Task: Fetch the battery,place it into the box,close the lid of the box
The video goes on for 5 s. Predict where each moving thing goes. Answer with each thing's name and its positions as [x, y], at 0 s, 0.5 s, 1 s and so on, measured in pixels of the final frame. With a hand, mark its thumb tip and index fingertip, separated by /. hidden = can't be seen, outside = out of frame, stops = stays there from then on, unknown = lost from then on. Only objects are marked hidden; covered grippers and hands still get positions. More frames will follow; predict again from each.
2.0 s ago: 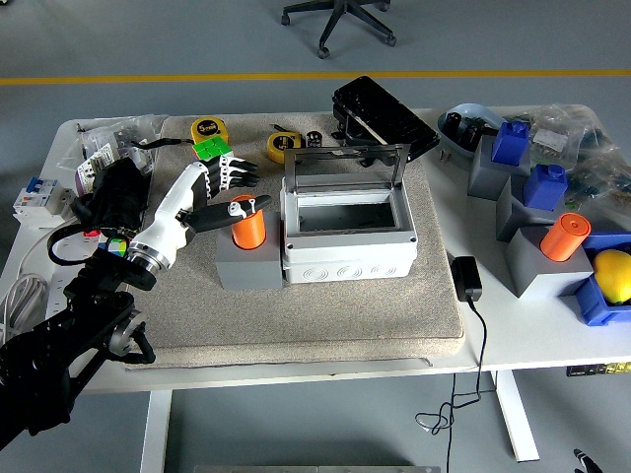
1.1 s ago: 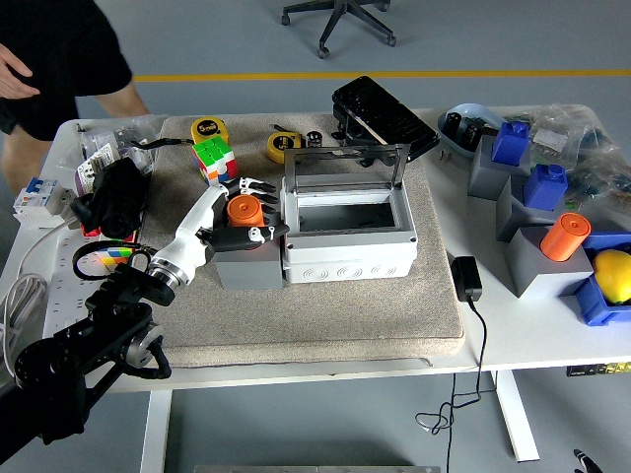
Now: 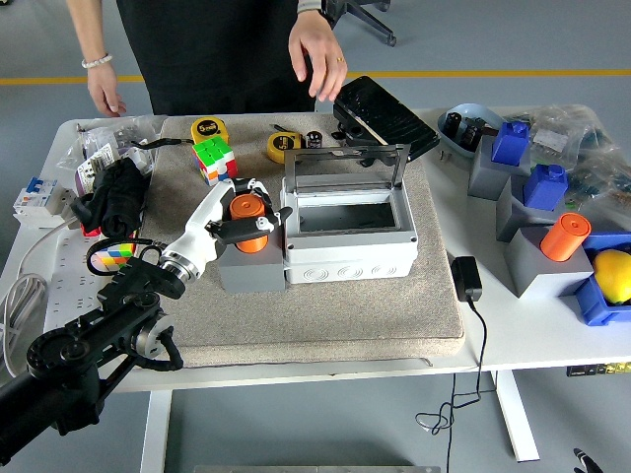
orange cylindrical battery: [249, 224] [250, 205] [306, 193] [346, 198] [361, 206] [359, 203] [333, 214] [338, 215] [338, 215] [338, 215] [346, 215]
left robot hand: [291, 211]/[270, 204] [295, 190]/[275, 190] [358, 195]/[337, 174] [398, 212]/[385, 179] [409, 227]/[398, 189] [404, 223]/[400, 180] [400, 227]/[407, 196] [420, 217]/[429, 176] [386, 206]/[385, 162] [340, 231]/[334, 191] [362, 244]/[358, 206]
human hand on the left: [118, 111]/[113, 117] [197, 72]/[193, 78] [203, 92]/[198, 99] [197, 98]/[193, 104] [200, 99]/[196, 106] stops
human hand on the right: [301, 79]/[313, 95] [315, 146]/[329, 171] [319, 146]/[331, 174] [318, 152]/[332, 175] stops

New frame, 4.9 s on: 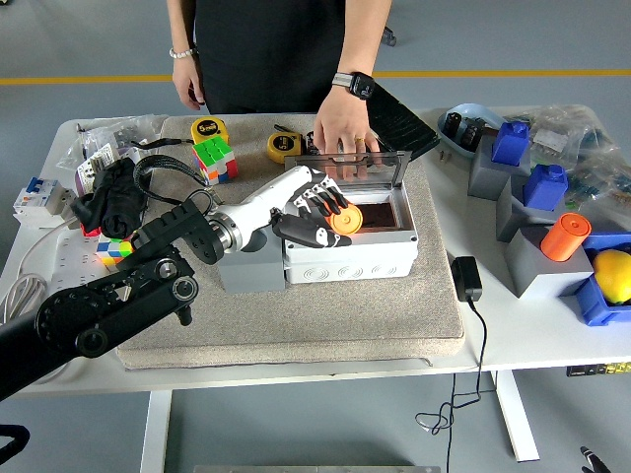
orange cylindrical battery: [341, 215] [367, 214] [367, 222] stops
tinted transparent box lid: [347, 171] [347, 171] [347, 171] [347, 171] [347, 171] [347, 176] [349, 182] [349, 184] [349, 187] [350, 194] [349, 204]
left robot hand: [350, 241]/[346, 204] [411, 252]/[408, 212] [410, 187]/[406, 141] [382, 171]/[370, 118] [374, 189]/[361, 136] [384, 207]/[371, 156] [395, 215]/[384, 164] [396, 219]/[385, 167] [398, 225]/[387, 172] [399, 233]/[391, 183] [404, 231]/[396, 183]

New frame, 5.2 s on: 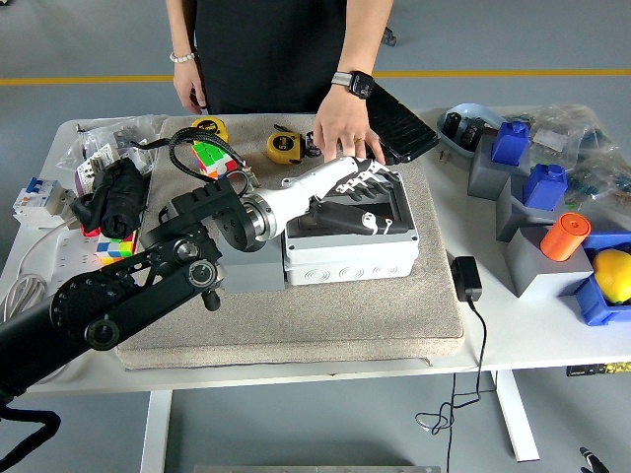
left robot hand: [407, 228]/[398, 180] [327, 128]/[314, 97] [209, 88]/[194, 71] [161, 93]/[146, 81] [138, 87]/[121, 74] [123, 87]/[105, 74] [127, 88]/[108, 74] [121, 91]/[104, 78] [123, 95]/[105, 81] [147, 98]/[130, 83] [162, 112]/[146, 98]
human hand on the left: [204, 105]/[199, 113] [189, 68]/[185, 75] outside outside outside outside outside outside outside outside outside
human hand on the right: [318, 149]/[329, 171] [277, 127]/[284, 144] [91, 41]/[81, 51] outside outside outside outside outside outside outside outside

